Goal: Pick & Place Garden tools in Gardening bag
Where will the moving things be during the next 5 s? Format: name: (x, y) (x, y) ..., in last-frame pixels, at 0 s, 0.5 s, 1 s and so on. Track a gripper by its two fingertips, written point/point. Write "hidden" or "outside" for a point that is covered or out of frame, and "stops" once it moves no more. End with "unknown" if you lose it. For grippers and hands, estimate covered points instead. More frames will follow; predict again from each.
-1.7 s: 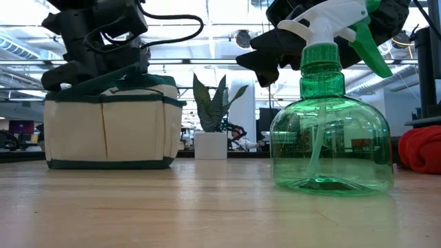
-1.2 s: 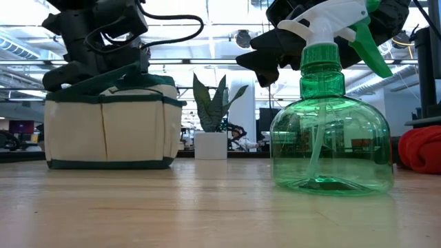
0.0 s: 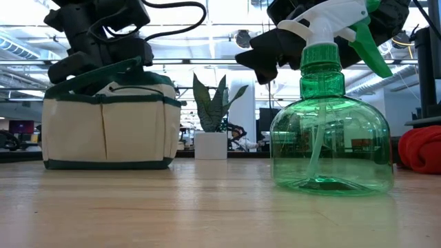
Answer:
robot's left gripper: (133, 129)/(126, 129) (151, 107)/(144, 106) (174, 75)/(168, 73) (184, 59)/(180, 56) (189, 54)/(185, 51) stops
robot's right gripper: (252, 45)/(239, 59) (265, 25)/(251, 40) (305, 10)/(285, 29) (392, 18)/(352, 44) outside outside outside outside outside outside outside

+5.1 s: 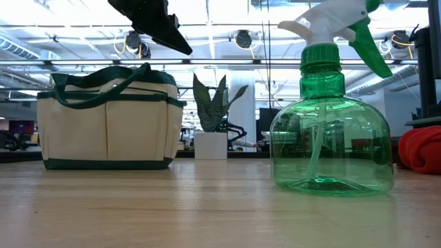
green-handled pruning shears: hidden hidden hidden hidden hidden hidden (416, 12) (391, 26) (338, 27) (282, 30) (270, 39)
robot's left gripper: (191, 52)/(187, 48) (191, 52)/(187, 48) (191, 52)/(187, 48) (191, 52)/(187, 48) (190, 52)/(187, 48) (196, 45)/(193, 41) (202, 38)/(199, 34) (202, 38)/(199, 34) (202, 38)/(199, 34) (205, 34)/(203, 29) (212, 26)/(211, 20)
robot's right gripper: outside outside outside outside outside outside outside outside (299, 0)/(296, 4) (258, 16)/(258, 18) (253, 16)/(253, 18)

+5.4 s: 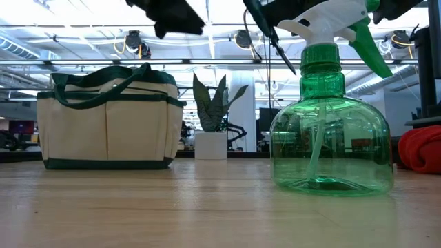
green-handled pruning shears: (267, 33) (263, 27) (256, 23) (236, 25) (211, 28) (191, 40) (188, 45) (191, 52) (194, 56) (194, 60) (194, 62)
robot's left gripper: (202, 33)/(203, 27) outside outside outside outside (151, 4)/outside (153, 8)/outside (170, 28)/(165, 24) (168, 27)/(163, 24) (160, 31)/(150, 26) (167, 22)/(159, 19)
robot's right gripper: (252, 14)/(252, 16) (252, 13)/(252, 15) outside/(239, 2) (222, 3)/(223, 6) (198, 7)/(199, 9) (179, 25)/(180, 27) (179, 29)/(180, 31) (180, 40)/(181, 42) (181, 45)/(183, 47) (183, 47)/(185, 49) (183, 49)/(185, 51)

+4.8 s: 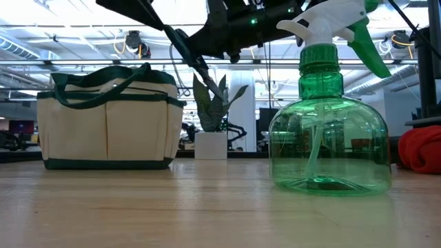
green-handled pruning shears: (194, 61) (194, 63) (194, 61) (195, 60) (194, 61) (187, 67) (172, 56) (154, 50) (144, 55) (141, 56) (138, 53)
robot's left gripper: (163, 27)/(153, 23) (172, 18)/(165, 15) (181, 35)/(173, 34) (179, 36)/(176, 36) (178, 39)/(176, 38) (175, 45)/(174, 44) (162, 27)/(161, 26) (141, 27)/(139, 26) (131, 35)/(129, 34) (128, 32)/(127, 30) (121, 18)/(120, 17)
robot's right gripper: (183, 47)/(185, 49) (183, 50)/(185, 52) (181, 46)/(183, 48) (181, 46)/(183, 47) (179, 42)/(182, 46) (180, 35)/(183, 40) (185, 29)/(189, 34) stops

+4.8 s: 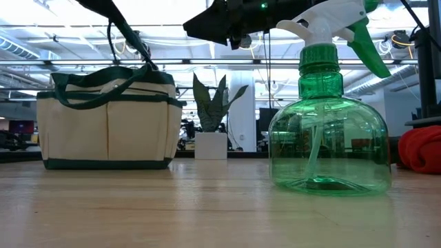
green-handled pruning shears: (143, 52) (131, 55) (126, 52) (124, 64) (123, 76) (122, 90) hidden hidden hidden hidden hidden
robot's left gripper: (125, 22)/(124, 21) (112, 24)/(111, 22) (107, 20)/(106, 18) (106, 44)/(104, 43) (119, 62)/(118, 61) (122, 82)/(121, 81) (110, 92)/(109, 91) (99, 104)/(97, 103) (93, 113)/(93, 112) stops

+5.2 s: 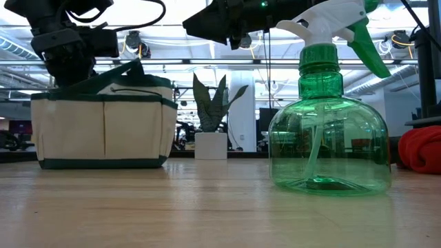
robot's left gripper: (100, 113)/(97, 110) (108, 103)/(105, 99) (115, 95)/(112, 91) (144, 72)/(142, 66) (157, 58)/(155, 52) (166, 44)/(164, 38) stops
robot's right gripper: (185, 27)/(188, 33) (189, 44)/(192, 49) (191, 45)/(193, 50) (200, 60)/(203, 64) (220, 54)/(224, 62) (251, 65)/(254, 73) (289, 77)/(294, 84) (321, 89)/(327, 93) (347, 93)/(354, 95) (367, 93)/(376, 94) (395, 90)/(404, 91)

